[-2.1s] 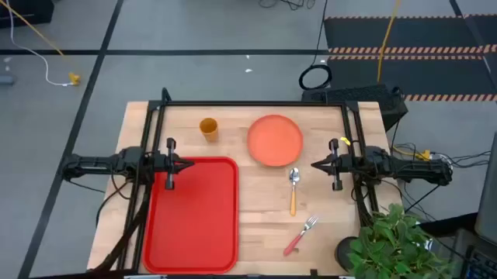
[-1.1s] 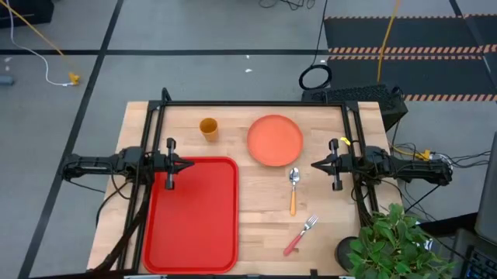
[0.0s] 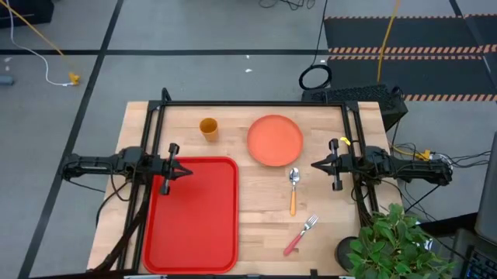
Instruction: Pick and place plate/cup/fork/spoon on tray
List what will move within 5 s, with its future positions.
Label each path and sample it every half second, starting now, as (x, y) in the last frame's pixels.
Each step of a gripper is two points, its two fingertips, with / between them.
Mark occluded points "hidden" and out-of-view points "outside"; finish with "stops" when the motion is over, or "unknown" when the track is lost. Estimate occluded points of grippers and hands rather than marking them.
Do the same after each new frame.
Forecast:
orange cup: (209, 129) (209, 129) (209, 129) (209, 129) (209, 129) (209, 129) (209, 129) (209, 129) hidden (218, 128) (226, 153)
robot's left gripper: (193, 174)/(192, 174) (192, 174)/(192, 174) (185, 161)/(185, 161) (167, 133)/(167, 133) (188, 115)/(188, 115) (201, 110)/(203, 114) (205, 124)/(207, 134) (210, 130)/(211, 141) (212, 132)/(212, 133) (220, 136)/(220, 136) (226, 162)/(226, 162)
robot's right gripper: (311, 166)/(311, 166) (311, 166)/(311, 166) (311, 166)/(311, 166) (312, 164)/(312, 164) (312, 164)/(312, 164) (315, 161)/(315, 161) (315, 161)/(315, 161) (312, 162)/(312, 162) (308, 159)/(308, 159) (307, 154)/(307, 154) (303, 157)/(303, 157)

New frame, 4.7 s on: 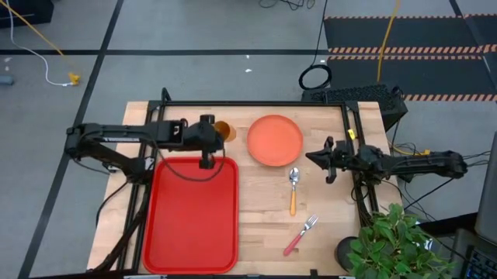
orange cup: (224, 131) (228, 167) (222, 187) (223, 180) (221, 171) (224, 169) (224, 167) hidden hidden hidden hidden
robot's left gripper: (224, 141)/(224, 141) (224, 178)/(224, 179) (217, 198)/(217, 198) (219, 191)/(218, 192) (218, 181)/(218, 181) (223, 176)/(223, 176) (226, 174)/(226, 175) (227, 171)/(227, 176) (237, 160)/(236, 166) (245, 158)/(244, 164) (244, 160)/(244, 166)
robot's right gripper: (305, 156)/(305, 156) (303, 158)/(303, 158) (303, 156)/(303, 156) (303, 155)/(303, 155) (303, 155)/(303, 155) (303, 155)/(303, 155) (303, 156)/(303, 156) (303, 154)/(303, 154) (292, 155)/(292, 155) (275, 166)/(275, 163) (273, 170)/(274, 165)

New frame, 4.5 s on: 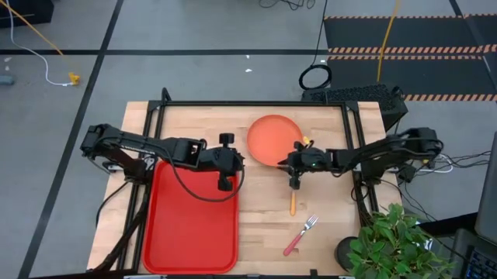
salmon round plate: (275, 140) (272, 142) (270, 143) (267, 144) (253, 145) (234, 159) (212, 191) (203, 210) (201, 215) (200, 216) (201, 211)
robot's left gripper: (245, 158)/(244, 164) (244, 160)/(244, 166) (244, 162)/(244, 169) (245, 165)/(245, 171) (226, 171)/(226, 178) (214, 183)/(214, 190) (216, 186)/(216, 194) (220, 186)/(220, 194) (226, 192)/(227, 200) stops
robot's right gripper: (275, 166)/(275, 163) (273, 170)/(274, 165) (274, 168)/(274, 167) (266, 167)/(266, 167) (257, 166)/(257, 166) (238, 191)/(238, 191) (220, 223)/(220, 223) (216, 243)/(216, 243) (217, 246)/(217, 246) (214, 236)/(214, 235) (215, 233)/(214, 231)

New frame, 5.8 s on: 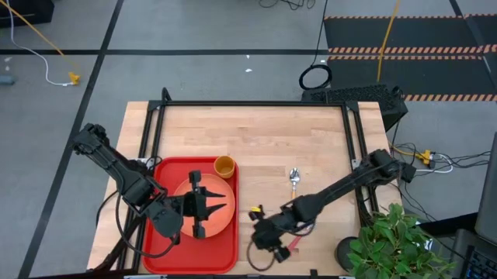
pink-handled fork: (301, 236) (301, 236) (301, 236) (299, 236) (290, 237) (277, 224) (271, 214) (265, 209) (263, 207) (261, 213) (248, 233)
robot's left gripper: (226, 196)/(227, 203) (232, 200)/(233, 207) (240, 200)/(241, 207) (240, 200)/(241, 207) (246, 200)/(247, 207) (263, 206)/(263, 221) (268, 205)/(268, 220) (263, 205)/(264, 214) (262, 205)/(263, 209) (261, 211)/(261, 214) (248, 231)/(248, 235)
robot's right gripper: (257, 249)/(252, 241) (286, 244)/(282, 237) (301, 241)/(296, 234) (301, 234)/(300, 233) (292, 238)/(292, 238) (280, 225)/(280, 224) (271, 213)/(271, 213) (266, 208)/(266, 208) (265, 207)/(265, 207) (266, 213)/(266, 208) (288, 227)/(284, 217)

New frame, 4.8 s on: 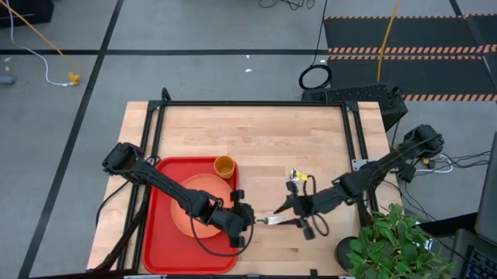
pink-handled fork: (259, 221) (231, 250) (221, 249) (210, 247) (199, 245) (198, 245) (198, 244) (198, 244) (199, 241) (200, 239) (201, 237)
robot's left gripper: (255, 219)/(255, 222) (231, 248)/(231, 251) (208, 257)/(208, 260) (202, 254)/(202, 257) (200, 243)/(200, 248) (200, 242)/(200, 247) (189, 252)/(189, 258) (183, 253)/(183, 253) (184, 246)/(184, 246) stops
robot's right gripper: (277, 223)/(274, 214) (293, 226)/(289, 216) (291, 225)/(288, 215) (290, 223)/(287, 213) (289, 223)/(285, 213) (289, 223)/(285, 213) (289, 224)/(285, 213) (289, 224)/(285, 213) (289, 224)/(285, 213) (289, 223)/(286, 212) (286, 204)/(285, 195)

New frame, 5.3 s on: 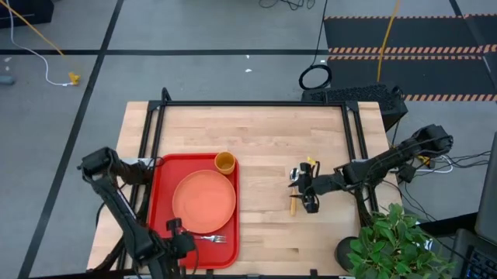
yellow-handled spoon: (294, 191) (294, 191) (294, 191) (292, 191) (288, 193) (280, 198) (277, 199) (278, 196) stops
robot's left gripper: (191, 247)/(191, 248) (216, 236)/(216, 237) (222, 225)/(222, 226) (222, 225)/(222, 226) (224, 225)/(224, 226) (246, 220)/(247, 228) (265, 202)/(267, 218) (267, 192)/(270, 207) (267, 192)/(268, 198) (269, 195)/(270, 200) (268, 198)/(269, 200)
robot's right gripper: (288, 195)/(287, 187) (284, 194)/(281, 186) (294, 193)/(289, 187) (293, 189)/(290, 185) (289, 193)/(289, 192) (282, 200)/(282, 200) (277, 203)/(277, 202) (277, 197)/(277, 197) stops

